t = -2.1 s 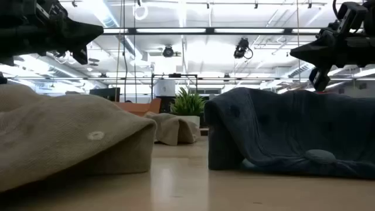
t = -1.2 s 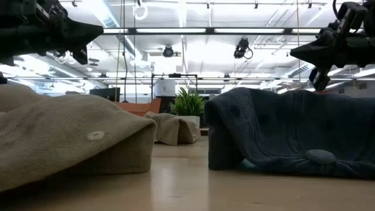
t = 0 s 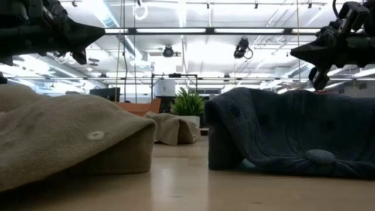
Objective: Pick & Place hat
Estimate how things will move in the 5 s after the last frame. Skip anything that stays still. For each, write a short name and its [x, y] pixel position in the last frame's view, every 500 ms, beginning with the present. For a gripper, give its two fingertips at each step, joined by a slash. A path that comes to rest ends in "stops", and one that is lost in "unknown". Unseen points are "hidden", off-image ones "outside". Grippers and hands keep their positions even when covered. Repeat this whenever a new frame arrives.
navy blue cap: [296, 133] [296, 133] [296, 133] [296, 133] [296, 133] [296, 133] [296, 133] [296, 133] [296, 133] [296, 133] [311, 118]
robot's left gripper: [105, 32]/[105, 32] outside outside outside outside outside outside outside stops
robot's right gripper: [291, 52]/[290, 54] [298, 11]/[297, 13] outside outside outside outside outside outside/[254, 1] [269, 33]/[258, 47] [283, 100]/[264, 103] [279, 108]/[270, 109]

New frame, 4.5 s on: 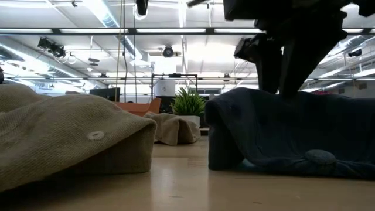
navy blue cap: [296, 133] [311, 118] [316, 89] [293, 40] [280, 56] [275, 86] [275, 114] hidden hidden hidden hidden
robot's left gripper: outside outside outside outside outside outside outside outside outside [78, 3]/outside [14, 45]/[5, 33]
robot's right gripper: [283, 100]/[264, 103] [279, 108]/[270, 109] [294, 66]/[293, 66] [266, 20]/[266, 20] [269, 40]/[269, 40] [266, 83]/[266, 83] [272, 103]/[272, 103] [282, 114]/[278, 113] [274, 99]/[274, 99] [244, 22]/[242, 23] outside

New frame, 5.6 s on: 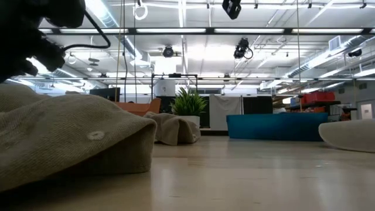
navy blue cap: hidden hidden [34, 76] [149, 32] [181, 39] [194, 44] [224, 57] [266, 58] [271, 81] [271, 102] [279, 106]
tan cap: [66, 136] [66, 136] [123, 147] stops
robot's left gripper: outside outside outside [121, 29]/[121, 29] [168, 33]/[169, 32] [169, 34]/[170, 33] [168, 45]/[177, 34] [167, 47]/[178, 35] [167, 47]/[178, 35] [168, 47]/[178, 35] [168, 50]/[179, 39]
robot's right gripper: outside outside outside/[212, 4] outside [181, 27]/[175, 36] [184, 45]/[183, 46] [207, 65]/[206, 65] [253, 42]/[253, 42] [271, 69]/[271, 69] [264, 98]/[264, 98] [265, 102]/[261, 100]

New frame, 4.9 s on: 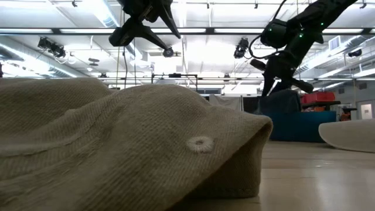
tan cap: hidden hidden hidden hidden hidden hidden hidden [159, 46] [131, 66] [121, 79] [115, 91]
robot's left gripper: [168, 50]/[179, 38] [171, 46]/[181, 34] [164, 30]/[174, 18] [138, 77]/[150, 72] [141, 112]/[154, 111] [143, 122]/[153, 122] [151, 104]/[152, 104] [138, 33]/[139, 33] [124, 53]/[124, 53] [95, 79]/[95, 79] [106, 86]/[107, 86]
robot's right gripper: [265, 102]/[262, 100] [261, 88]/[258, 86] outside outside outside outside outside outside outside stops

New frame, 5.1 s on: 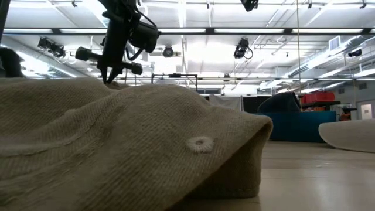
tan cap: [123, 147] [123, 147] [123, 147] [123, 147] [123, 147] [123, 147] [123, 147] [125, 147] [123, 126] [129, 58] [137, 35]
robot's left gripper: [105, 86]/[106, 86] [88, 99]/[89, 99] [83, 102]/[90, 105] [116, 70]/[126, 71] [130, 11]/outside outside [51, 81]/[50, 67] [6, 98]/outside [30, 118]/[30, 118] [88, 24]/[89, 24] [129, 32]/[130, 32]
robot's right gripper: outside outside outside outside outside outside outside outside stops

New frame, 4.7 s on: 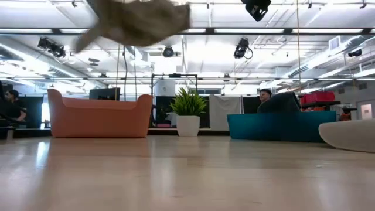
tan cap: [135, 22] [138, 44] [133, 62] [117, 77] [101, 93] [101, 103] [104, 109] stops
robot's left gripper: [102, 21]/[102, 21] [132, 43]/[132, 43] [128, 53]/[128, 53] [96, 52]/[97, 52] [97, 90]/[98, 90] [93, 107]/[95, 107] [97, 100]/[107, 99] [140, 59]/[148, 55] [181, 19]/[188, 9] [206, 31]/[216, 17] [208, 41]/[219, 28]
robot's right gripper: outside/[242, 1] outside/[242, 1] [250, 4]/[245, 13] [249, 5]/[245, 11] [246, 2]/[242, 8] [246, 7]/[239, 17] [255, 11]/[246, 21] [318, 19]/[296, 32] outside/[367, 35] outside outside

